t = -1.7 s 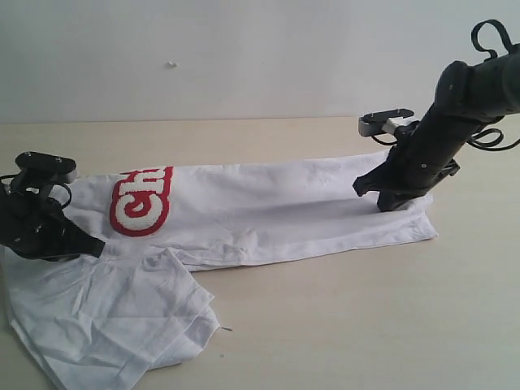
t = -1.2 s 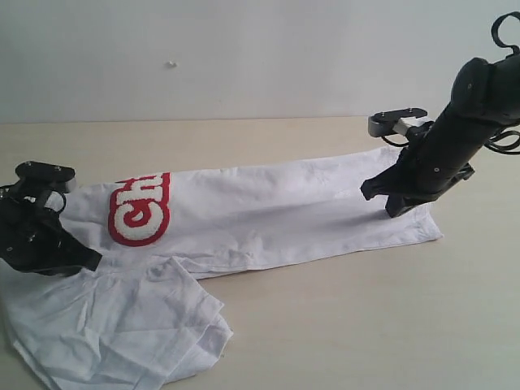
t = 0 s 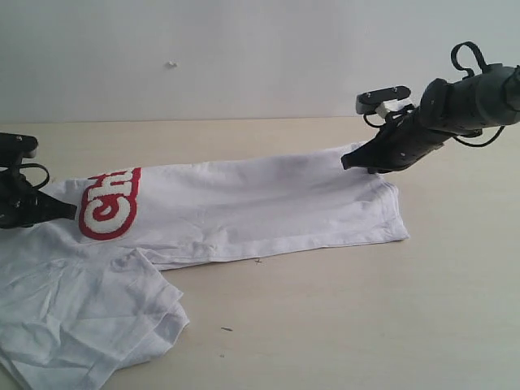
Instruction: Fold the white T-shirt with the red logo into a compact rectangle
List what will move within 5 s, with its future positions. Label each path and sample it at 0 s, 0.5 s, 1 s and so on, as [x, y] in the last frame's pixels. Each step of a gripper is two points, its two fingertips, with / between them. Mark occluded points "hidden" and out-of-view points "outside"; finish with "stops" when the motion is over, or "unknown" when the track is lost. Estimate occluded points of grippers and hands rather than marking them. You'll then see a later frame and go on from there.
white T-shirt with red logo: [167, 249] [167, 249] [167, 249] [170, 247] [175, 245] [175, 245] [177, 246] [189, 245] [203, 242] stops
robot's left gripper: [42, 214]/[43, 214] [37, 190]/[37, 190] [102, 194]/[102, 194] [96, 196]/[96, 196] [83, 174]/[84, 174] [81, 169]/[81, 169] [135, 253]/[135, 253] [148, 307]/[149, 307] [187, 332]/[206, 361] [182, 324]/[209, 360] [183, 340]/[195, 356]
robot's right gripper: [372, 169]/[372, 169] [367, 152]/[367, 152] [309, 159]/[309, 159] [344, 165]/[344, 165] [362, 168]/[362, 168] [363, 156]/[363, 156] [378, 215]/[379, 215] [405, 223]/[406, 223] [406, 215]/[406, 215] stops

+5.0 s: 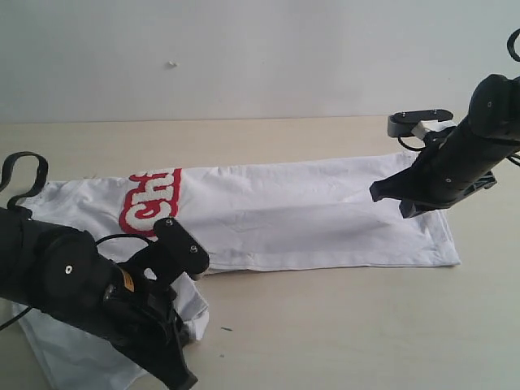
white T-shirt with red logo: [203, 241] [214, 234] [225, 228] stops
robot's left gripper: [183, 340]/[195, 356] [170, 344]/[171, 349] [155, 222]/[154, 228] [185, 174]/[179, 206] [122, 208]/[130, 218] [117, 235]/[131, 252] [115, 187]/[126, 206] [108, 137]/[122, 148] [167, 238]/[167, 239] [178, 230]/[178, 230] [215, 243]/[216, 244]

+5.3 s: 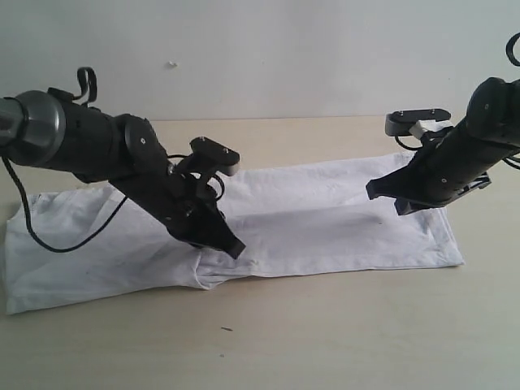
white T-shirt with red logo: [226, 229] [226, 229] [244, 233] [263, 238] [278, 241] [278, 241] [278, 241] [278, 241] [284, 240] [293, 237] [325, 244]
robot's left gripper: [228, 244]/[228, 245] [125, 194]/[125, 194] [92, 214]/[93, 214] [89, 232]/[89, 233] [74, 261]/[81, 262] [9, 228]/[38, 223] [38, 245]/[74, 230] [60, 249]/[85, 237] [67, 242]/[71, 241] [112, 182]/[116, 181] [318, 152]/[323, 152]
robot's right gripper: [398, 209]/[398, 209] [405, 207]/[405, 207] [433, 242]/[433, 242] [467, 239]/[468, 239] [426, 224]/[434, 223] [426, 211]/[431, 210] [424, 210]/[430, 209] [415, 211]/[420, 211] [399, 195]/[404, 195] [394, 152]/[399, 152] [386, 138]/[409, 140]

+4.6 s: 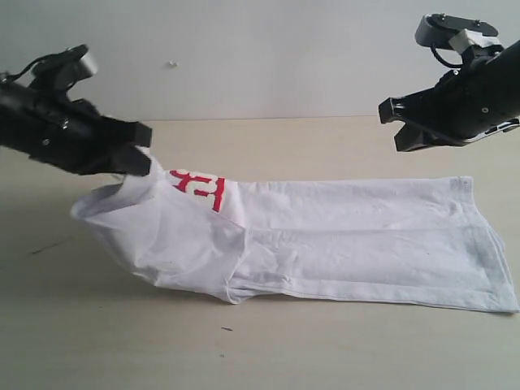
white T-shirt with red logo: [295, 236] [332, 246] [362, 253] [362, 253] [362, 253] [355, 253] [377, 224] [409, 234] [390, 246] [357, 256] [337, 262]
robot's left gripper: [141, 172]/[144, 171] [347, 173]/[352, 174] [322, 139]/[365, 145] [185, 149]/[225, 161] [171, 162]/[210, 173] [171, 161]/[211, 172] [171, 161]/[211, 172] [177, 164]/[215, 177] [204, 200]/[220, 208] [155, 177]/[156, 177] [145, 177]/[146, 177]
robot's right gripper: [395, 145]/[401, 145] [382, 138]/[412, 141] [379, 143]/[412, 146] [389, 236]/[428, 241] [375, 242]/[412, 249] [374, 245]/[390, 248] [443, 142]/[447, 142] [504, 174]/outside [390, 215]/[390, 215] [283, 278]/[283, 277] [312, 212]/[339, 207]

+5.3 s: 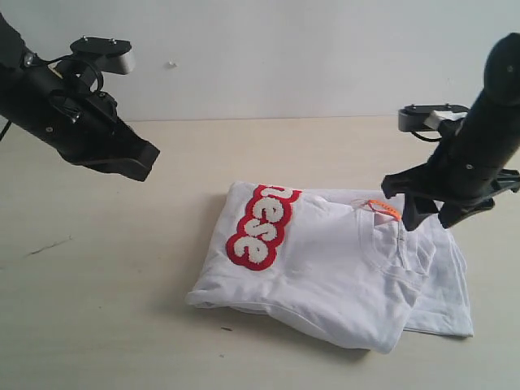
white T-shirt with red logo: [337, 262] [337, 262] [333, 261] [328, 260] [332, 259] [368, 251] [404, 244] [370, 251] [318, 260] [307, 262] [307, 262]
robot's right gripper: [399, 225]/[437, 223] [390, 251]/[425, 251] [373, 242]/[405, 243] [381, 249]/[391, 249] [405, 184]/[408, 183] [502, 180]/[509, 177] [427, 197]/[431, 196] [323, 249]/[323, 249] [248, 245]/[258, 241] [359, 182]/[374, 179] [403, 211]/[440, 214]

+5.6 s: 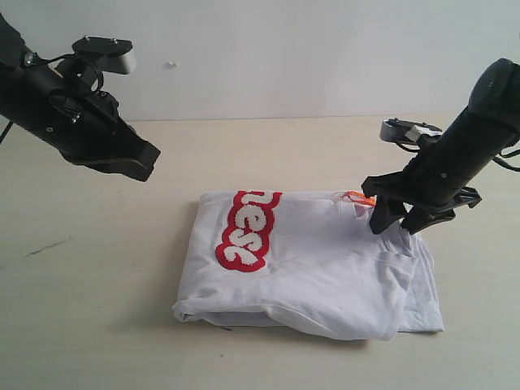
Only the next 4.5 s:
white T-shirt with red logo: [307, 262] [309, 261] [337, 246] stops
robot's left gripper: [150, 174]/[151, 174] [150, 174]/[151, 174] [150, 173]/[151, 174] [150, 175]/[150, 175] [85, 95]/[85, 95] outside outside outside outside outside
robot's right gripper: [370, 228]/[403, 231] [389, 237]/[392, 237] [413, 164]/[417, 163] [421, 165]/[431, 163] [431, 70]/[432, 70] outside outside outside stops

